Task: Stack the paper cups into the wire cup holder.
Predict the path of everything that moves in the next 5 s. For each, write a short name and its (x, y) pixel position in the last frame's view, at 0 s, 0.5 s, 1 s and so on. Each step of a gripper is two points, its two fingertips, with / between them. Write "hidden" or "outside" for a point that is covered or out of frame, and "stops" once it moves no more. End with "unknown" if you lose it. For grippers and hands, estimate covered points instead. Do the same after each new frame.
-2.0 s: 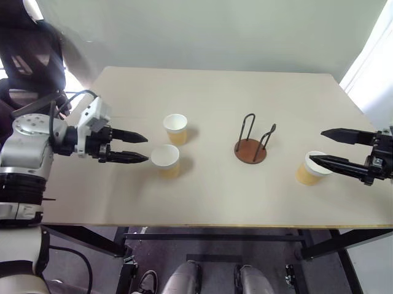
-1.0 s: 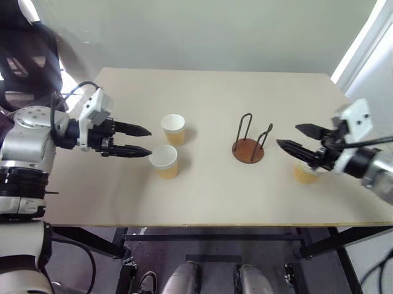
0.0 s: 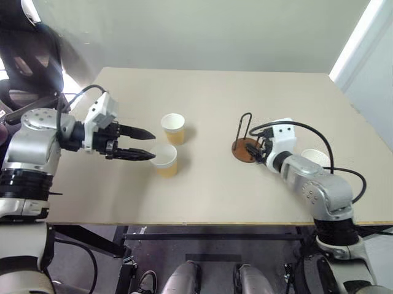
wire cup holder with wooden base: (251, 142) (249, 143) (222, 173) (212, 185) stops
left gripper: (156, 138)/(156, 157) (153, 140)/(153, 159) (154, 140)/(154, 159) (157, 138)/(156, 157) (157, 139)/(156, 157) (156, 139)/(156, 158) (154, 136)/(153, 155) (151, 131)/(151, 151) (155, 133)/(154, 153) (159, 135)/(158, 156) (160, 138)/(158, 159)
right gripper: (260, 136)/(245, 145) (247, 142)/(243, 146) (225, 176)/(222, 178) (217, 187)/(215, 191) (218, 186)/(217, 190) (222, 182)/(218, 193) (244, 172)/(239, 196) (276, 165)/(272, 190) (291, 165)/(286, 189) (305, 165)/(299, 188) (308, 170)/(300, 183)

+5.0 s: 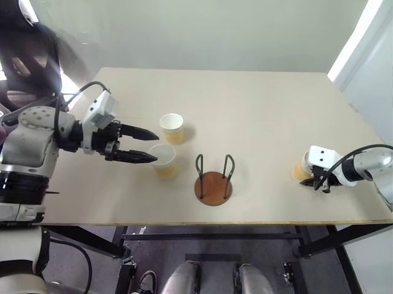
yellow and white paper cup: (309, 166) (303, 160) (274, 111) (219, 123) (216, 149) (216, 155) (217, 156) (213, 165) (211, 176) (214, 176) (214, 176)
left gripper: (160, 138)/(158, 159) (158, 129)/(157, 150) (146, 138)/(148, 157) (145, 143)/(147, 162) (142, 139)/(147, 159) (145, 144)/(148, 163) (147, 153)/(149, 173) (146, 153)/(148, 173) (144, 145)/(146, 165) (148, 137)/(148, 157) (158, 147)/(155, 166)
right gripper: (308, 170)/(300, 183) (306, 163)/(295, 173) (287, 114)/(265, 129) (228, 126)/(209, 140) (224, 150)/(208, 165) (222, 156)/(208, 171) (222, 157)/(209, 171) (214, 159)/(207, 173) (215, 144)/(214, 165) (258, 117)/(254, 151) (303, 112)/(295, 155)

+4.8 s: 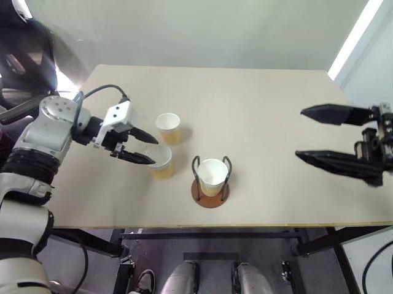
wire cup holder with wooden base: (211, 185) (216, 183) (217, 183) (218, 183) (221, 184) (227, 186) stops
yellow and white paper cup: (212, 177) (217, 175) (219, 176) (220, 175) (223, 176) (230, 178) stops
yellow and white paper cup: (160, 161) (165, 159) (164, 159) (167, 150) (201, 105) (238, 144) (238, 153) (237, 146) (233, 148) (232, 158) (230, 168)
yellow and white paper cup: (169, 128) (175, 127) (176, 127) (178, 127) (180, 127) (187, 127) stops
left gripper: (158, 143)/(156, 163) (158, 153)/(153, 171) (165, 158)/(159, 176) (165, 149)/(167, 161) (193, 102)/(201, 117) (231, 138)/(233, 156) (232, 151)/(230, 165) (230, 144)/(230, 159) (227, 145)/(227, 161) (225, 154)/(225, 169) (232, 157)/(224, 172)
right gripper: (300, 112)/(295, 153) (306, 113)/(296, 159) (306, 112)/(293, 159) (305, 121)/(292, 167) (311, 127)/(294, 173) (305, 132)/(281, 179) (308, 128)/(281, 173) (309, 128)/(281, 172) (309, 128)/(281, 171) (305, 128)/(277, 170) (302, 128)/(275, 169)

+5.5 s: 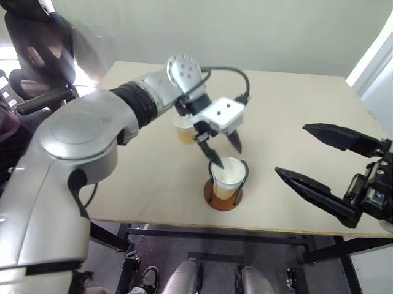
yellow and white paper cup: (185, 128) (185, 128) (185, 129) (185, 129) (191, 122) (220, 118) (227, 137) (228, 154) (229, 157) (228, 165) (227, 172)
left gripper: (241, 153)/(223, 168) (219, 123)/(214, 139) (195, 119)/(198, 134) (189, 130)/(192, 143) (192, 125)/(196, 135) (214, 118)/(219, 136) (219, 136)/(220, 156) (220, 153)/(216, 173) (221, 156)/(217, 175) (228, 162)/(214, 179) (235, 167)/(211, 181)
right gripper: (302, 127)/(275, 168) (295, 132)/(270, 174) (289, 137)/(266, 179) (285, 140)/(264, 182) (289, 140)/(266, 183) (311, 142)/(286, 184) (319, 140)/(291, 181) (321, 136)/(292, 178) (321, 135)/(291, 177) (318, 135)/(288, 177) (313, 137)/(284, 178)

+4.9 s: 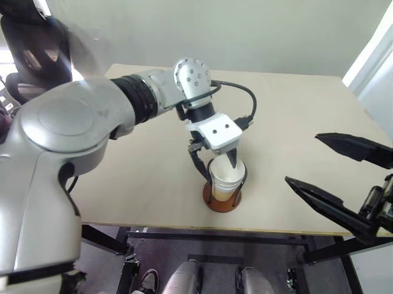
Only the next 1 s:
left gripper: (235, 168)/(211, 183) (204, 142)/(192, 159) (182, 123)/(177, 143)
right gripper: (315, 136)/(285, 178) (317, 142)/(294, 179) (320, 146)/(301, 180)

